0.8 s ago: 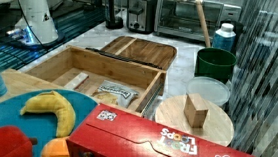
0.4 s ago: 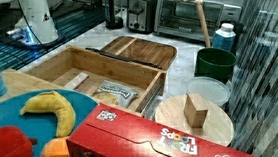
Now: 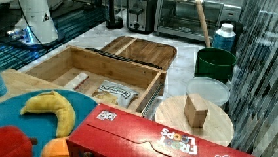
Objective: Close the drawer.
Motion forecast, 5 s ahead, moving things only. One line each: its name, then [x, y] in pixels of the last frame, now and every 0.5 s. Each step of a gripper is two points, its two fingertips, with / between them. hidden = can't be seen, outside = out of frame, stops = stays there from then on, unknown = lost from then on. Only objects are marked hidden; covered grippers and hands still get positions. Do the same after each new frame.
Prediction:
wooden drawer with black handle: [99, 81] [99, 81] [99, 81] [99, 81] [99, 81] [99, 81] [99, 81] [95, 85] [91, 88] [82, 97] [69, 108]
robot gripper: outside outside [135, 12]/[138, 12] [138, 27]/[141, 27] [138, 40]/[141, 40] [133, 49]/[136, 50] [128, 59]/[131, 60] [126, 63]/[129, 64] [124, 67]/[127, 68] [118, 76]/[121, 77] [108, 88]/[112, 89]

